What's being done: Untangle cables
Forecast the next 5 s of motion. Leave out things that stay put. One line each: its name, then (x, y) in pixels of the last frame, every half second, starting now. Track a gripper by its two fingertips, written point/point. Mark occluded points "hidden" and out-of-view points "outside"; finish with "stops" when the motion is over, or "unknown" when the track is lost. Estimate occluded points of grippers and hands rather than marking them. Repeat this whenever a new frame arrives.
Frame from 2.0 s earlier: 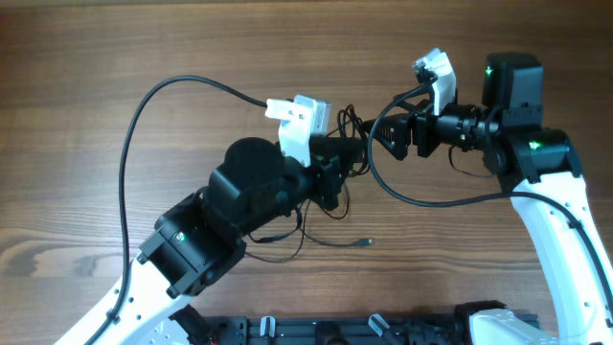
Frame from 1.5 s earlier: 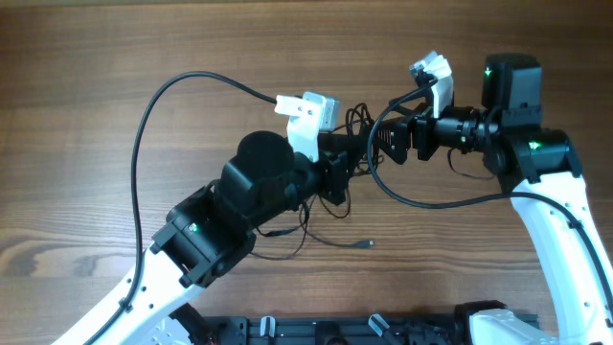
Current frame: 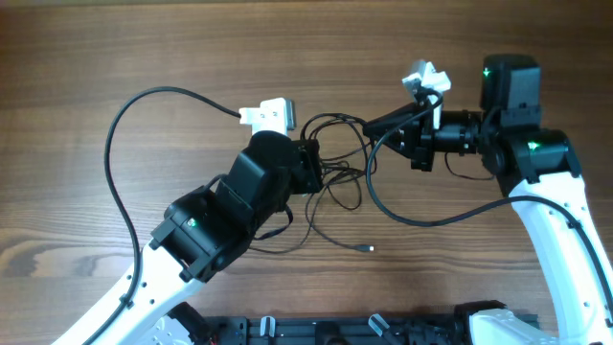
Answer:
black cable with small plugs: (326, 175) (335, 176) (344, 178) (343, 176) (328, 171) (337, 172) (347, 175) (341, 172) (287, 174) (299, 167) (329, 163)
thick black USB cable: (333, 172) (343, 174) (352, 175) (351, 174) (333, 167) (345, 168) (354, 171) (346, 171) (296, 170) (305, 163) (336, 161)
thin black cable: (320, 191) (327, 191) (333, 192) (331, 192) (316, 190) (325, 190) (333, 190) (327, 188) (279, 195) (285, 191) (311, 190)
robot's left gripper: (314, 143)/(315, 143) (326, 154)/(326, 154) (355, 159)/(355, 159) (352, 156)/(352, 156) (335, 134)/(335, 134) (354, 140)/(354, 140) (360, 140)/(360, 140) (360, 149)/(360, 149) (275, 126)/(275, 126) (310, 118)/(310, 118) (371, 134)/(371, 134)
robot's right gripper: (366, 128)/(366, 128) (365, 107)/(365, 106) (377, 92)/(384, 92) (381, 92)/(401, 95) (381, 127)/(408, 111) (379, 123)/(414, 99) (383, 119)/(421, 97) (427, 107)/(476, 116) (419, 118)/(466, 123) (372, 135)/(389, 110) (362, 119)/(394, 110)

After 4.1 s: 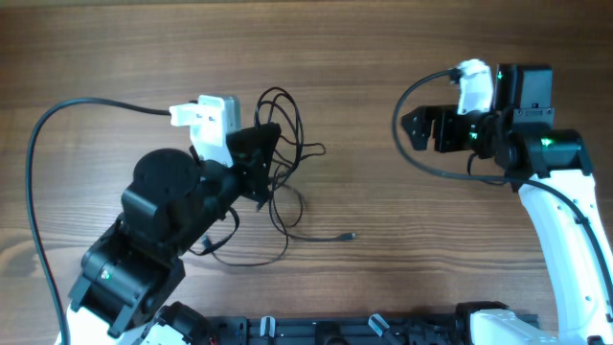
black cable with small plugs: (275, 174) (305, 165) (335, 163) (319, 144) (295, 133) (254, 151) (286, 165) (318, 179) (337, 187) stops
thick black USB cable: (285, 170) (310, 162) (343, 161) (336, 133) (315, 119) (260, 153) (295, 168) (330, 183) (351, 192) stops
thin black cable: (268, 196) (289, 190) (316, 190) (297, 175) (279, 162) (269, 157) (301, 163) (333, 169) (352, 172) stops
robot's left gripper: (277, 126)/(277, 126) (325, 115)/(325, 115) (374, 137)/(374, 137) (368, 133)/(368, 133) (237, 137)/(237, 137) (249, 114)/(249, 115) (308, 117)/(328, 123) (266, 134)/(301, 135) (230, 146)/(282, 142) stops
robot's right gripper: (402, 122)/(445, 117) (369, 138)/(384, 112) (367, 111)/(402, 108) (384, 106)/(427, 108) (442, 100)/(487, 121) (444, 105)/(489, 125) (441, 101)/(485, 121) (425, 115)/(472, 122) (391, 136)/(423, 136) (389, 133)/(421, 132) (389, 138)/(413, 139)

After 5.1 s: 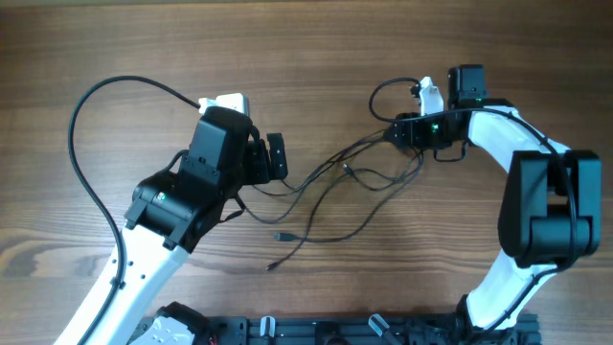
black cable with small plugs: (337, 187) (337, 187) (338, 186) (339, 184) (340, 183) (340, 183) (340, 183) (340, 183) (342, 182) (363, 168) (388, 150)
thick black USB cable: (351, 192) (349, 191) (351, 189) (353, 188) (354, 187) (354, 187) (353, 187) (352, 187) (352, 185) (368, 192) (388, 200)
thin black cable: (352, 172) (352, 172) (354, 172) (356, 171) (357, 171) (357, 171) (357, 171) (357, 171) (361, 169) (375, 176) (391, 184)
robot's right gripper: (386, 135)/(406, 136) (390, 134)/(394, 135) (410, 117)/(413, 117) (414, 121)/(439, 116) (400, 134)/(416, 130) (403, 132)/(426, 125) (410, 133)/(412, 133) (406, 130)/(414, 128) (406, 128)/(406, 128) (468, 47)/(468, 46) (499, 25)/(500, 25)

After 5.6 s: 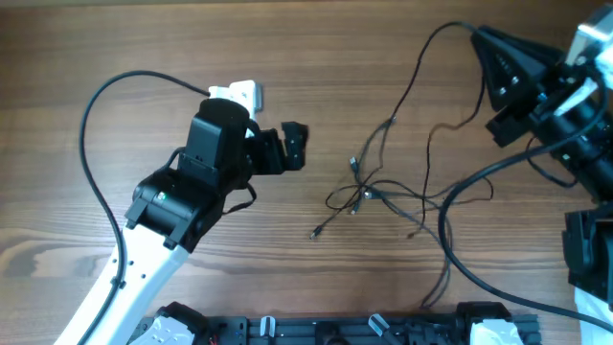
black cable with small plugs: (419, 129) (460, 93) (526, 120) (570, 187) (575, 206) (569, 210) stops
thin black cable: (410, 195) (419, 201) (431, 210) stops
robot's left gripper: (259, 132)/(308, 130) (283, 152)/(327, 149) stops
robot's right gripper: (475, 32)/(476, 32) outside outside outside outside outside outside outside (474, 139)/(513, 156) (420, 196)/(460, 208) (383, 207)/(423, 211)

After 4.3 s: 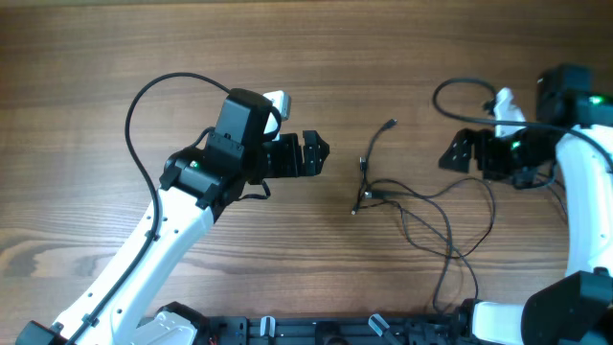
thick black USB cable: (418, 220) (418, 220) (418, 220) (419, 219) (427, 211) (434, 203) (440, 149) (447, 92) (493, 64) (534, 111) (541, 149)
thin black cable: (435, 211) (435, 211) (435, 211) (434, 208) (431, 195) (427, 182) (408, 151) (398, 137) (402, 144) stops
robot's right gripper: (439, 166)/(481, 176) (397, 203)/(436, 215) (384, 208)/(422, 199) (391, 222)/(424, 202) (407, 238)/(428, 220) (435, 191)/(435, 191) outside outside outside outside outside

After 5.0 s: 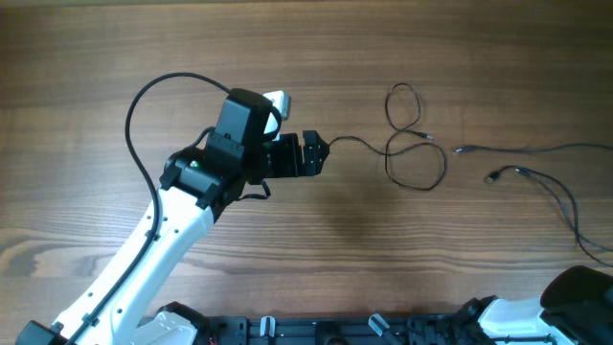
thick black USB cable: (541, 149) (544, 163) (541, 168) (555, 156) (559, 151) stops
robot's right gripper: outside outside outside outside (604, 86)/outside (497, 84)/(528, 100) (409, 123)/(445, 135) (383, 154)/(422, 157) (375, 168)/(404, 168) (391, 171)/(393, 171) (403, 137)/(404, 137)

